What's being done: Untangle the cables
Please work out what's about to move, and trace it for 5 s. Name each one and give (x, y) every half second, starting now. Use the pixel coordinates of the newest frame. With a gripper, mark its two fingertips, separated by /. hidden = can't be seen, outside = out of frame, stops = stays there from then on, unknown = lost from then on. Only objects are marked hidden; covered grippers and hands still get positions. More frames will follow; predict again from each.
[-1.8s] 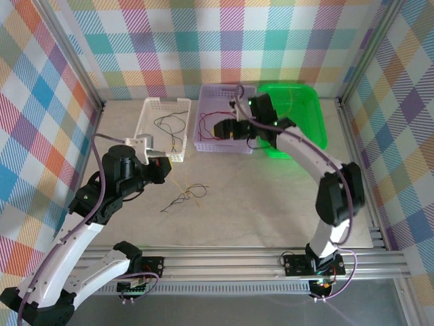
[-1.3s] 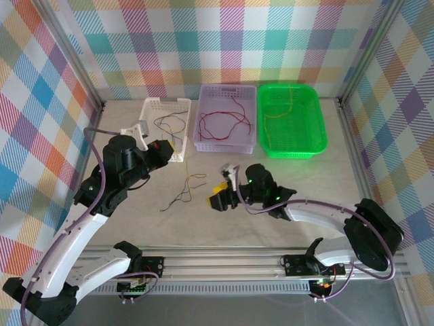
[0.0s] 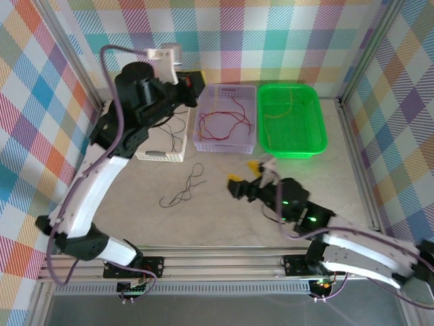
yellow cable: (207, 107) (248, 102) (276, 109) (282, 119) (283, 125) stops
robot's left gripper: (203, 73)/(203, 73) (259, 46)/(259, 46) (285, 74)/(285, 74) (287, 98)/(287, 98) (282, 106)/(289, 106) (274, 117)/(288, 120) (260, 124)/(281, 131) (248, 104)/(272, 107) (191, 164)/(216, 166) (179, 188)/(201, 188) (184, 190)/(197, 190)
robot's right gripper: (229, 174)/(247, 163) (292, 180)/(316, 171) (298, 191)/(322, 177) (290, 197)/(311, 180) (289, 198)/(310, 180) (294, 193)/(317, 179) (292, 178)/(319, 170) (274, 180)/(301, 171) (257, 182)/(281, 172) (249, 185)/(272, 176) (248, 187)/(270, 177)

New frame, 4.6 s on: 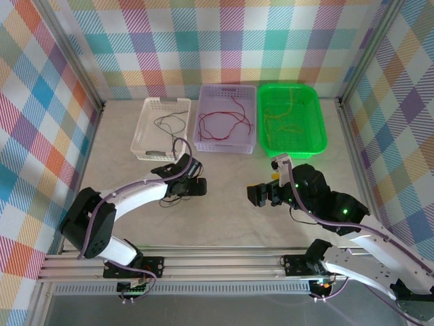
black cable: (186, 187) (186, 188) (183, 186) (181, 172) (171, 142) (173, 119) (173, 108) (168, 102) (166, 105) (166, 112) (166, 120)
robot's left gripper: (180, 188)/(200, 187) (185, 190)/(196, 190) (188, 189)/(188, 189) (183, 153)/(183, 153) (165, 92)/(165, 92) (155, 59)/(155, 59) (155, 38)/(155, 38) (160, 48)/(161, 48) (157, 51)/(157, 51) (154, 70)/(154, 70) (140, 115)/(157, 109)
robot's right gripper: (249, 186)/(271, 176) (248, 187)/(270, 177) (250, 187)/(272, 177) (250, 186)/(272, 177) (250, 186)/(272, 177) (245, 185)/(266, 175) (202, 164)/(219, 148) (165, 143)/(178, 124) (157, 151)/(167, 135) (159, 150)/(159, 149) (167, 139)/(167, 138)

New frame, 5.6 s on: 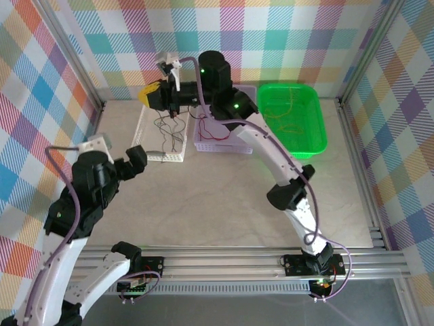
black cable: (165, 129) (168, 128) (172, 127) (167, 132) (161, 138) (162, 138) (164, 138) (163, 136) (160, 132) (157, 129) (161, 123)
robot's left gripper: (109, 158)/(137, 148) (102, 173)/(131, 163) (118, 168)/(146, 161) (144, 150)/(167, 144) (157, 138)/(177, 135) (170, 135)/(171, 135) (169, 132)/(170, 132) (164, 128)/(164, 128) (162, 126)/(162, 126) (150, 114)/(151, 113) (150, 100)/(151, 99)
robot's right gripper: (141, 96)/(141, 96) (145, 98)/(145, 98) (151, 94)/(151, 93) (146, 103)/(146, 102) (136, 109)/(136, 109) (138, 108)/(138, 108) (164, 96)/(169, 99) (177, 119)/(186, 124) (184, 130)/(188, 130) (193, 140)/(199, 134) (210, 151)/(217, 138)

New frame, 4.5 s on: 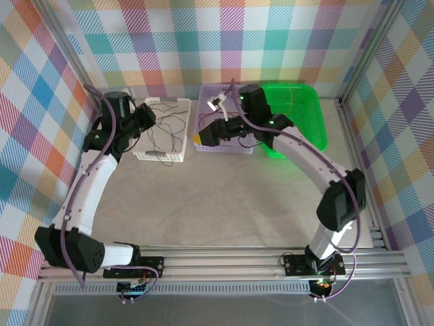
black cable: (157, 129) (161, 123) (159, 130) (167, 135) stops
robot's left gripper: (150, 113)/(150, 113) (150, 99)/(151, 99) (157, 119)/(157, 119) (155, 128)/(166, 122) (141, 120)/(161, 108) (132, 149)/(155, 137) (128, 164)/(152, 156) (131, 161)/(154, 156) (131, 162)/(154, 157) (134, 159)/(157, 155) (136, 164)/(158, 161)
robot's right gripper: (193, 140)/(200, 134) (210, 151)/(217, 138) (220, 172)/(227, 157) (232, 171)/(246, 157) (267, 155)/(291, 151) (305, 156)/(331, 162) (300, 161)/(324, 166) (302, 156)/(325, 160) (305, 157)/(329, 162) (292, 159)/(313, 161) (285, 156)/(306, 155)

